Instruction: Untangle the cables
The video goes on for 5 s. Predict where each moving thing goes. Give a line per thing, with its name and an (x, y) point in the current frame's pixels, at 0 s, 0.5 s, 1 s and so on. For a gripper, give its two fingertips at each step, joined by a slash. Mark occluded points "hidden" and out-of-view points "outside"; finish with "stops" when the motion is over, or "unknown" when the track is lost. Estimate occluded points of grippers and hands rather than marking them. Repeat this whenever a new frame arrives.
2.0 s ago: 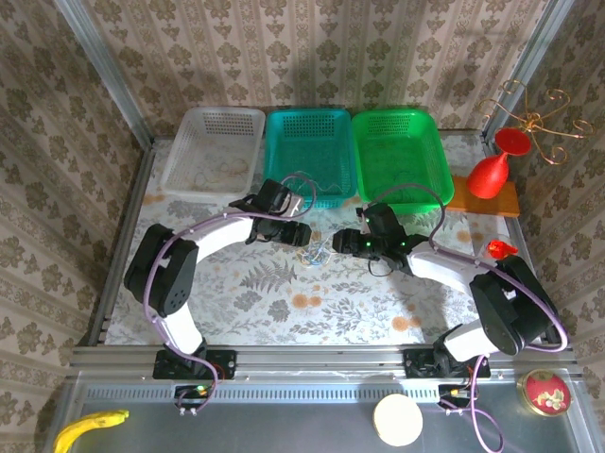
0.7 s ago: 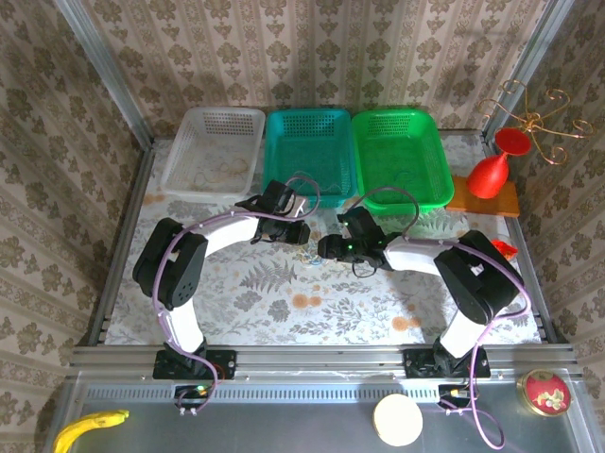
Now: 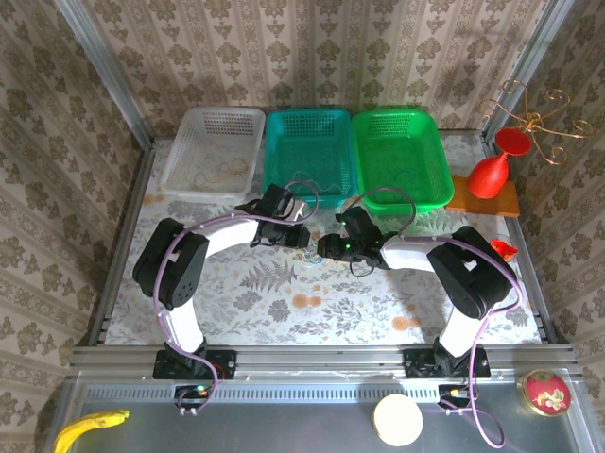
yellow cable: (306, 251) (306, 239) (304, 231) (302, 226) (304, 221) (306, 219) (308, 217) (311, 212) (317, 204) (326, 202) (327, 210)
white cable: (320, 251) (322, 252) (323, 250) (327, 246) (332, 243) stops
robot's left gripper: (301, 240)/(307, 241) (305, 237)/(305, 237) (300, 210)/(300, 210) (296, 210)/(297, 210) (292, 203)/(293, 203) (294, 198)/(294, 198) (297, 197)/(297, 197) (296, 199)/(296, 199) (284, 216)/(284, 216) (275, 220)/(283, 220) (278, 208)/(295, 216)
robot's right gripper: (320, 248)/(332, 250) (325, 249)/(328, 249) (329, 254)/(332, 255) (329, 245)/(341, 247) (337, 220)/(350, 226) (324, 211)/(335, 222) (318, 207)/(325, 218) (321, 203)/(321, 204) (346, 179)/(347, 180) (345, 172)/(346, 172) (341, 180)/(342, 180)

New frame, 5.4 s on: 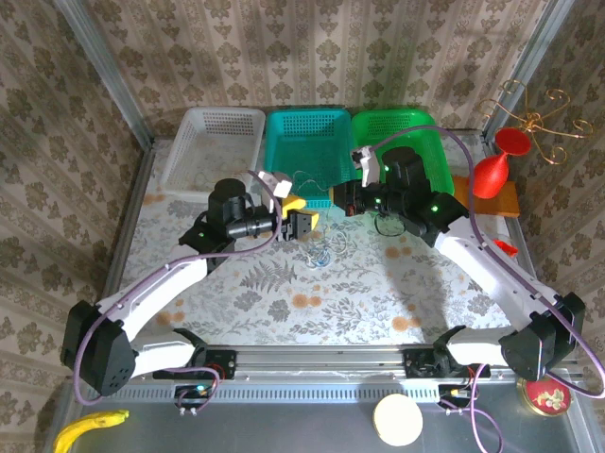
yellow cable: (328, 215) (323, 216) (292, 202) (241, 178) (230, 173) stops
white cable: (332, 243) (332, 243) (332, 243) (332, 243) (332, 243) (332, 243) (332, 243) (331, 244) (329, 246) (324, 246) (315, 236)
blue cable: (321, 260) (321, 260) (321, 260) (321, 260) (321, 260) (321, 260) (321, 260) (321, 260) (321, 260) (320, 256) (316, 242)
robot's left gripper: (305, 203)/(317, 216) (325, 212)/(332, 220) (316, 203)/(316, 203) (225, 147)/(225, 147) (205, 132)/(207, 131) (201, 143)/(219, 136) (225, 141)/(251, 139) (269, 207)/(297, 210) (273, 219)/(302, 221) (274, 222)/(302, 224) (273, 231)/(301, 232)
robot's right gripper: (330, 193)/(331, 192) (322, 199)/(322, 199) (320, 195)/(334, 193) (335, 206)/(351, 205) (341, 223)/(357, 225) (341, 225)/(357, 226) (341, 237)/(358, 237) (339, 255)/(354, 255) (334, 261)/(346, 261) (332, 254)/(333, 254) (323, 229)/(323, 229)

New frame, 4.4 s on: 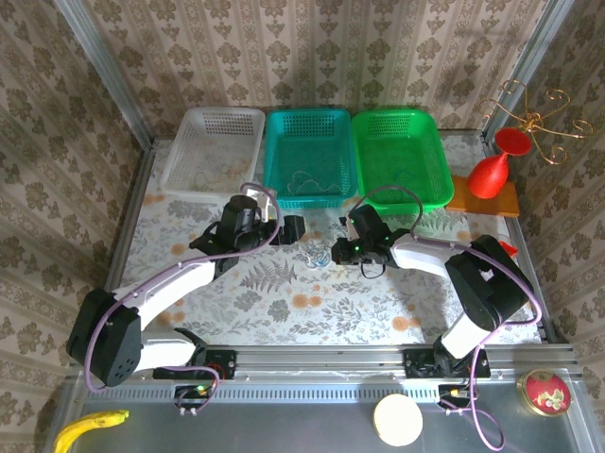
white cable: (326, 248) (316, 236) (314, 235) (310, 239) (311, 232) (312, 228) (310, 231) (308, 228) (306, 223) (310, 212) (314, 202)
white cable: (314, 256) (312, 244) (311, 243) (307, 248) (309, 245) (311, 243) (309, 245) (306, 241) (301, 241) (299, 244) (296, 247)
blue cable: (321, 260) (317, 243) (315, 242) (310, 243) (315, 243) (318, 243) (316, 245) (313, 238) (304, 242) (301, 247) (298, 252)
robot's left gripper: (274, 220)/(302, 221) (273, 230)/(301, 232) (276, 231)/(304, 233) (288, 234)/(313, 237) (281, 251)/(307, 253) (274, 242)/(301, 244) (272, 241)/(298, 245) (294, 237)/(318, 243) (305, 238)/(311, 240) (301, 249)/(301, 249) (290, 244)/(307, 248)
robot's right gripper: (333, 256)/(334, 256) (324, 232)/(325, 232) (320, 230)/(321, 230) (315, 234)/(316, 234) (314, 212)/(315, 212) (321, 208)/(321, 208) (320, 216)/(321, 216) (316, 218)/(316, 218) (318, 208)/(318, 208) (339, 171)/(339, 171) (338, 182)/(339, 182)

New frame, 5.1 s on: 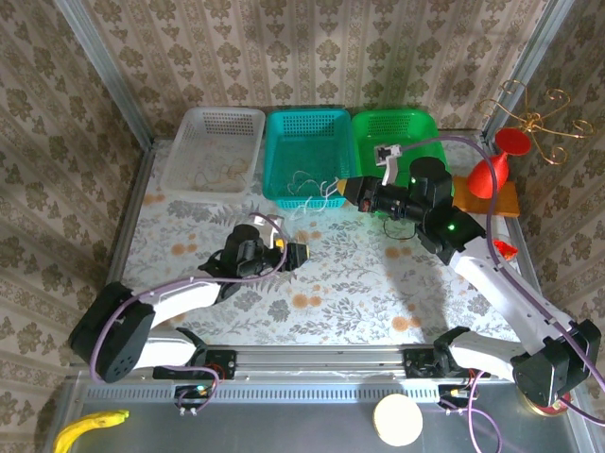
white cable: (315, 200) (317, 208) (317, 213) (318, 216) (316, 216) (323, 198) (327, 192) (329, 191) stops
robot's left gripper: (288, 243)/(307, 247) (279, 236)/(302, 242) (297, 201)/(310, 199) (319, 198)/(325, 194) (330, 194)/(330, 194) (331, 170)/(331, 170) (332, 157)/(332, 157) (333, 155)/(333, 155) (335, 151)/(335, 151) (337, 150)/(337, 150) (339, 150)/(340, 150)
robot's right gripper: (339, 184)/(339, 184) (341, 192)/(342, 192) (338, 199)/(338, 199) (337, 195)/(337, 195) (337, 199)/(337, 199) (334, 211)/(343, 212) (336, 224)/(348, 226) (331, 223)/(344, 225) (322, 215)/(335, 217) (315, 213)/(326, 215) (308, 207)/(315, 208)

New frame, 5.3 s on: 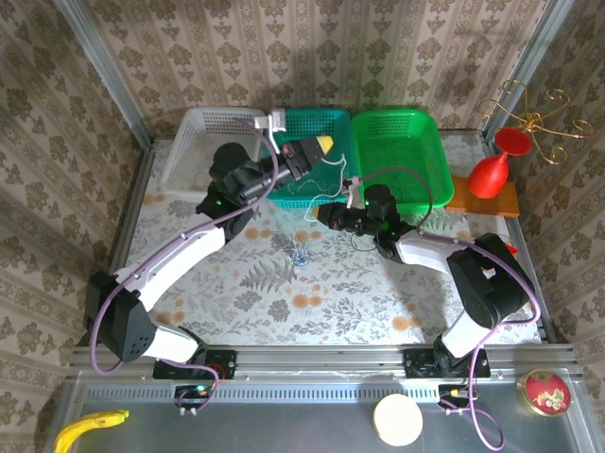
white cable: (330, 187) (297, 172) (301, 137) (296, 117) (294, 162) (294, 182) stops
white cable: (297, 251) (297, 251) (297, 251) (297, 251) (297, 251) (297, 251) (297, 251) (297, 251) (299, 252) (308, 253) (311, 252)
blue cable: (300, 258) (300, 258) (300, 258) (300, 258) (300, 258) (300, 258) (300, 258) (300, 258) (302, 259) (313, 260) (316, 259)
robot's left gripper: (330, 140)/(331, 140) (268, 80)/(268, 80) (276, 53)/(276, 53) (287, 70)/(287, 69) (286, 128)/(300, 122) (271, 130)/(298, 129) (253, 199)/(280, 197) (225, 221)/(248, 208) (226, 221)/(247, 207) (239, 219)/(259, 207) (282, 226)/(296, 219)
robot's right gripper: (314, 211)/(315, 211) (330, 232)/(331, 232) (335, 209)/(347, 212) (344, 210)/(358, 213) (346, 213)/(361, 216) (341, 223)/(357, 225) (309, 242)/(326, 239) (287, 245)/(301, 239) (291, 246)/(294, 244) (305, 235)/(306, 235) (315, 226)/(316, 226)

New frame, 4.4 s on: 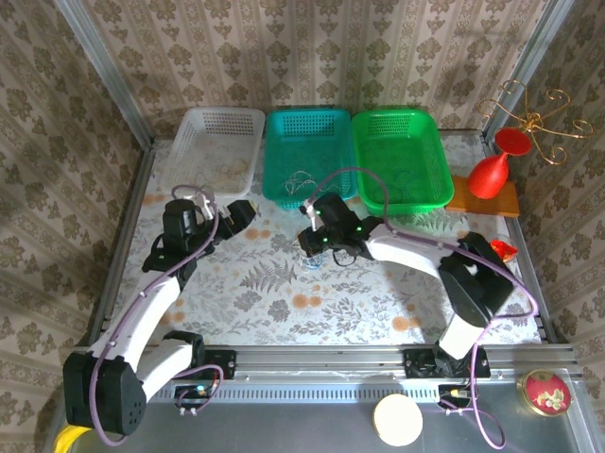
white cable: (307, 254) (310, 252) (313, 250) (317, 250) (320, 254) (320, 253) (320, 254) (320, 253) (322, 242) (330, 206) (329, 200)
blue cable: (313, 260) (315, 259) (318, 258) (322, 259) (325, 265) (325, 265) (325, 264) (324, 263) (326, 256) (334, 232) (334, 237)
robot's left gripper: (233, 220)/(253, 207) (276, 223)/(291, 217) (300, 225)/(309, 219) (308, 221)/(310, 220) (301, 187)/(302, 187) (302, 205)/(307, 202) (304, 238)/(314, 233) (311, 232)/(314, 231) (313, 212)/(313, 212) (324, 200)/(325, 200) (326, 193)/(327, 192)
robot's right gripper: (302, 240)/(303, 240) (316, 226)/(317, 226) (315, 224)/(316, 224) (316, 224)/(317, 224) (323, 240)/(324, 239) (322, 237)/(323, 237) (318, 232)/(319, 232) (318, 230)/(319, 230) (319, 227)/(323, 227) stops

